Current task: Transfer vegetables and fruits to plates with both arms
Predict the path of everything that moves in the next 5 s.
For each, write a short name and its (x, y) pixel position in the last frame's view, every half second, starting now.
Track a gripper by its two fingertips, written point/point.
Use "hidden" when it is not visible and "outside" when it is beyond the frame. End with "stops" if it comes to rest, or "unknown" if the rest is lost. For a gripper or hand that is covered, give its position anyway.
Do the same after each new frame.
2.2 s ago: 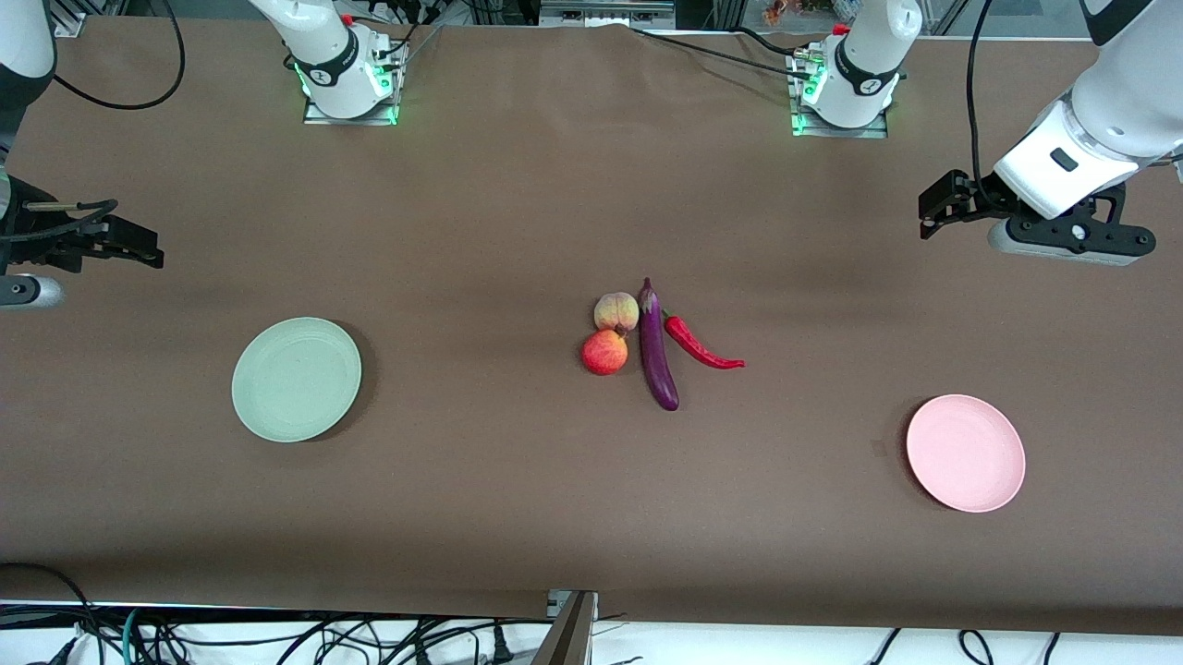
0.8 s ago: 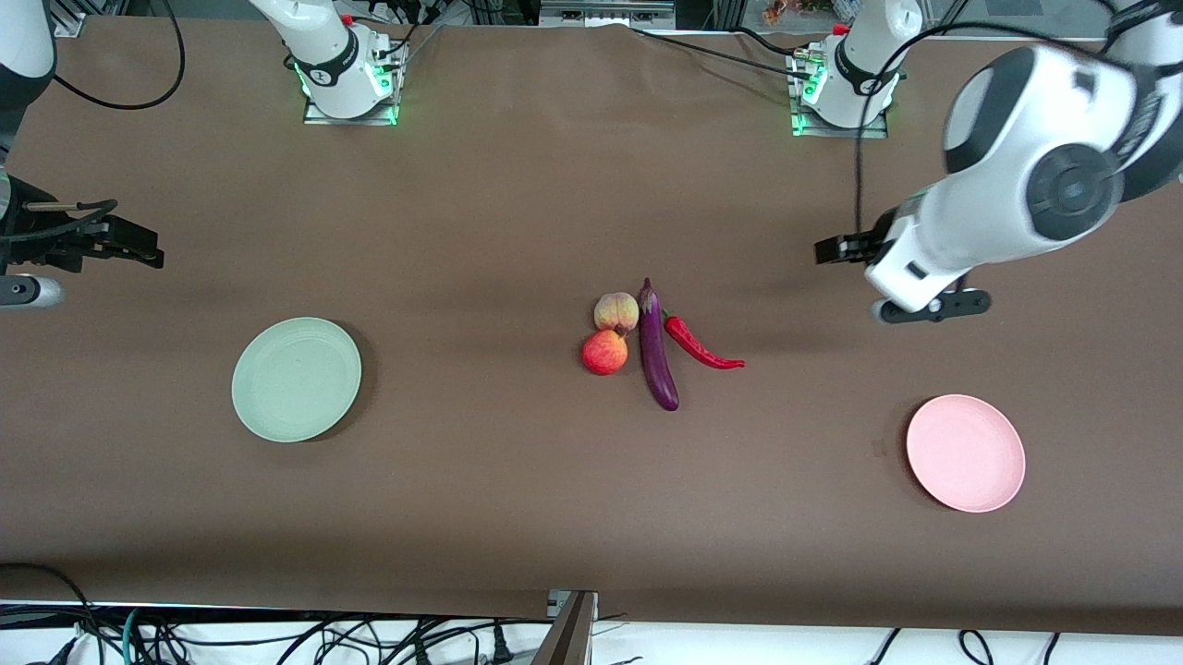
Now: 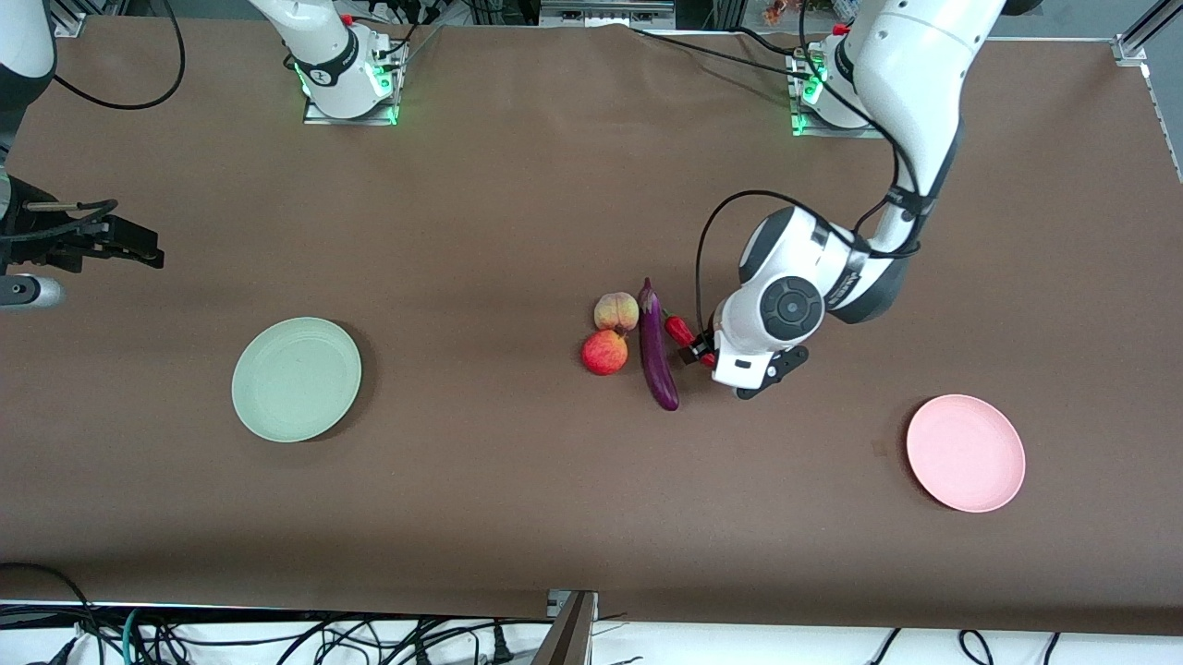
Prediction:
red chili pepper: (702, 345) (702, 345) (702, 345) (716, 346) (819, 362) (921, 378) (954, 455) (949, 472) (941, 461) (945, 450) (946, 447)
robot's left gripper: (690, 348)/(732, 321) (681, 352)/(714, 327) (688, 346)/(701, 336) (686, 347)/(693, 342) (742, 345)/(750, 340) (894, 375)/(904, 374) (969, 448)/(979, 455) (963, 453)/(985, 475) (953, 439)/(997, 482) (890, 406)/(934, 441) (832, 385)/(874, 406)
robot's right gripper: (83, 265)/(158, 262) (91, 268)/(166, 260) (119, 277)/(191, 265) (129, 278)/(201, 264) (212, 295)/(277, 287) (418, 312)/(478, 316) (535, 305)/(588, 312) (586, 305)/(636, 306) (590, 309)/(638, 309) stops

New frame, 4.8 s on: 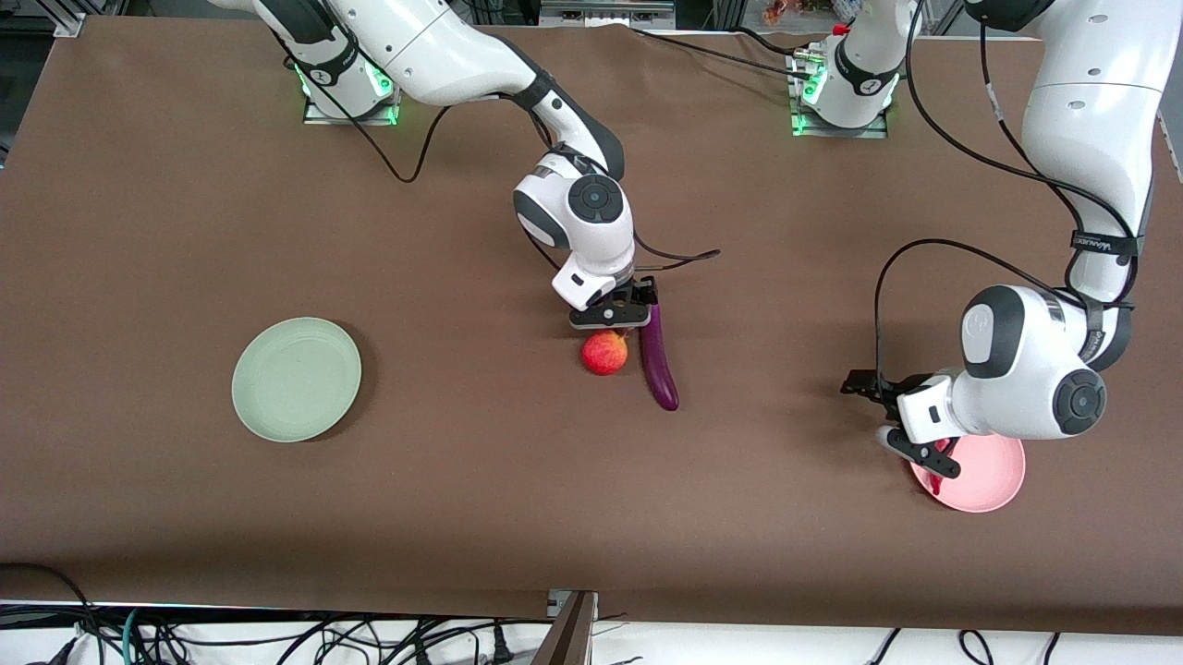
purple eggplant: (656, 345) (656, 345) (656, 345) (656, 345) (656, 345) (656, 347) (656, 350) (678, 355) (773, 382) (917, 428) (988, 460)
yellow-pink peach: hidden hidden hidden (516, 314) (423, 342) (354, 369) (297, 400) (279, 412) (272, 410) (269, 404) (251, 384)
robot's left gripper: (846, 388)/(888, 412) (797, 379)/(840, 393) (761, 371)/(806, 379) (702, 365)/(746, 365) (654, 339)/(696, 341) (621, 309)/(662, 318) (638, 320)/(654, 325) (643, 322)/(656, 326) (750, 334)/(765, 337) (917, 370)/(934, 376) (1000, 415)/(1016, 425)
robot's right gripper: (591, 312)/(638, 310) (595, 316)/(637, 313) (589, 322)/(631, 320) (507, 315)/(554, 314) (381, 339)/(432, 335) (328, 365)/(379, 363) (265, 405)/(313, 400) (260, 415)/(305, 411) (245, 407)/(290, 402) (247, 418)/(301, 411) (399, 405)/(455, 400)

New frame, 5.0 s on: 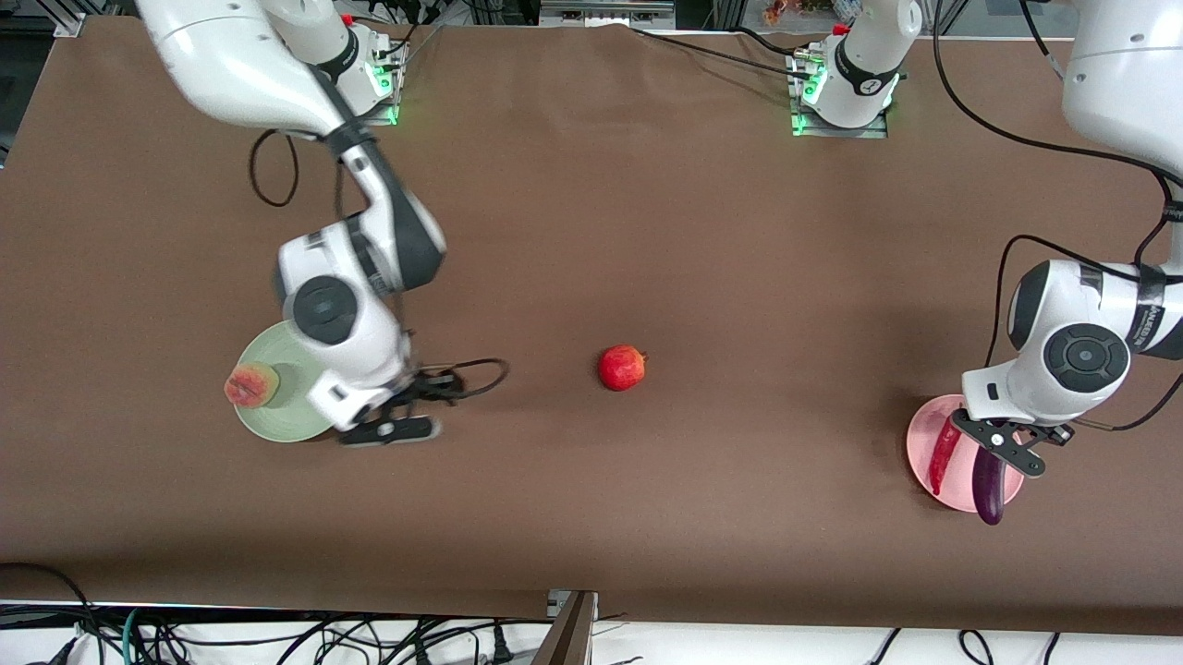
purple eggplant: (989, 460) (961, 454) stops
red pomegranate: (621, 368) (621, 368) (621, 368) (621, 368) (620, 368) (567, 381) (514, 394) (444, 404) (318, 400) (318, 387) (316, 375)
robot's left gripper: (1000, 414)/(1016, 424) (988, 418)/(1017, 440) (974, 413)/(1027, 450) (960, 348)/(1022, 381) (953, 294)/(1028, 310) (967, 279)/(1042, 280) (993, 260)/(1066, 268) (988, 258)/(1060, 266) (980, 254)/(1052, 263) (978, 253)/(1049, 261) (966, 251)/(1038, 262)
robot's right gripper: (393, 406)/(449, 402) (516, 390)/(569, 386) (568, 386)/(620, 379) (593, 377)/(643, 369) (593, 380)/(642, 372) (597, 382)/(641, 375) (563, 397)/(604, 390) (418, 416)/(462, 405) (288, 416)/(331, 405) (296, 403)/(337, 394) (242, 414)/(298, 404)

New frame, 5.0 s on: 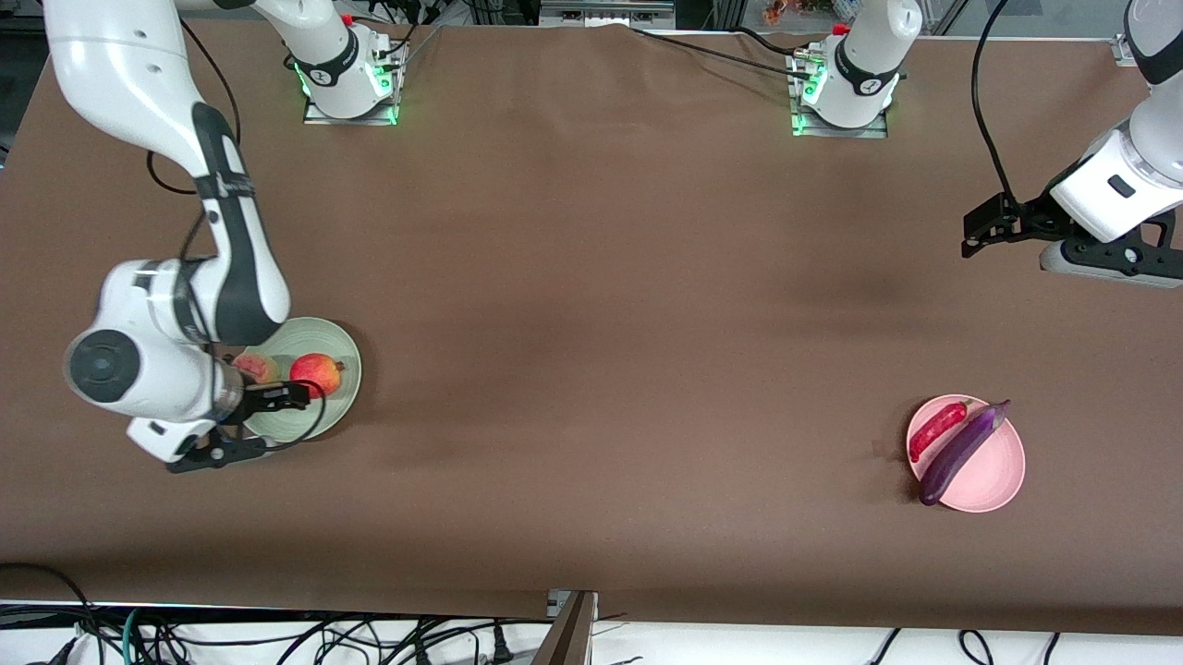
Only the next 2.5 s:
robot's right gripper: (245, 414)/(301, 404) (171, 376)/(240, 364) (126, 284)/(198, 273) (89, 249)/(162, 241) (110, 254)/(184, 244) (104, 254)/(179, 244)

